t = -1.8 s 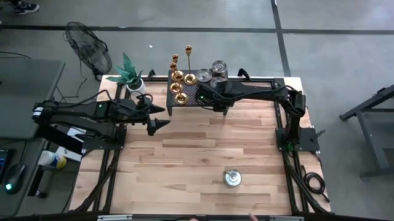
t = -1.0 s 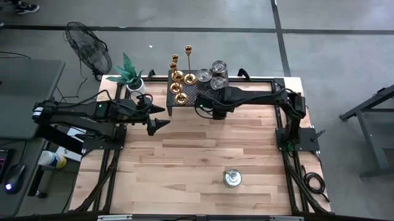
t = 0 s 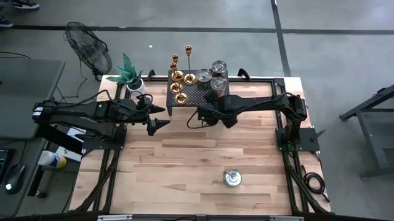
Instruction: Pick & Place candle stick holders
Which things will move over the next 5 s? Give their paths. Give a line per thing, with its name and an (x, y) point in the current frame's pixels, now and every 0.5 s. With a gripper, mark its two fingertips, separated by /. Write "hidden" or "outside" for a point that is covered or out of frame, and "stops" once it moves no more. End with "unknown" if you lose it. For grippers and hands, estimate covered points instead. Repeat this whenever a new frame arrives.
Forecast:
robot's right gripper: (225, 110)/(215, 98) (222, 136)/(215, 120) (241, 144)/(230, 130) (250, 152)/(233, 142) (224, 130)/(224, 116) (220, 123)/(221, 105) (214, 116)/(218, 100) (211, 110)/(216, 96) (210, 105)/(216, 92) (206, 107)/(211, 93) (206, 116)/(208, 102)

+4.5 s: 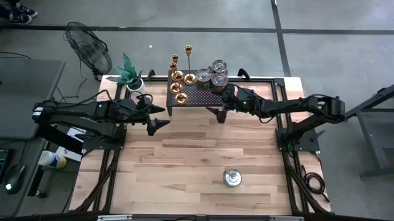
robot's right gripper: (206, 107)/(211, 93) (206, 116)/(208, 102) (223, 137)/(220, 121) (244, 162)/(236, 147) (255, 175)/(246, 162) (256, 176)/(246, 163) (251, 177)/(243, 161) (244, 182)/(236, 166) (238, 187)/(230, 171) (229, 193)/(221, 177) (222, 191)/(216, 177)

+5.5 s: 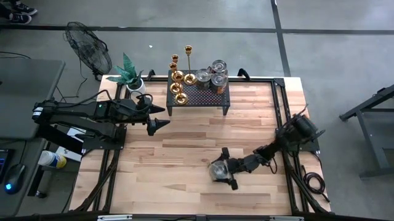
tin can with pale label: (219, 170) (211, 144) (206, 114) (201, 101) (203, 97) (204, 94) stops
robot's right gripper: (213, 182)/(210, 167) (201, 151)/(204, 136) (195, 116)/(205, 105) (190, 100)/(201, 91) (193, 94)/(205, 88) (194, 92)/(207, 85) (195, 91)/(207, 85) (193, 93)/(205, 86) (192, 92)/(205, 85) (192, 90)/(205, 83) (191, 89)/(205, 81)

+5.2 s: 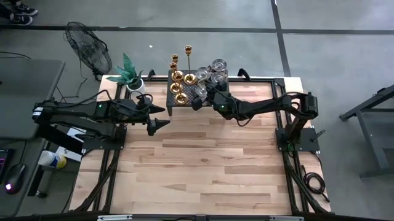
robot's right gripper: (191, 89)/(204, 80) (192, 88)/(204, 79) (186, 104)/(193, 93) (192, 111)/(195, 104) (196, 104)/(196, 104) (199, 98)/(199, 98) (197, 100)/(197, 100) (211, 116)/(211, 116) (235, 130)/(235, 130) (241, 136)/(241, 136) (247, 135)/(247, 135)

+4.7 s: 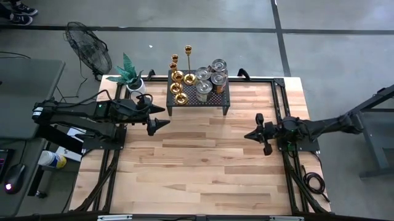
robot's left gripper: (165, 109)/(170, 121) (165, 109)/(170, 121) (165, 109)/(170, 121) (165, 109)/(170, 121) (161, 109)/(166, 121) (149, 112)/(150, 123) (150, 114)/(151, 124) (152, 120)/(153, 131) (151, 123)/(153, 133) (152, 130)/(150, 141) (152, 131)/(150, 143)

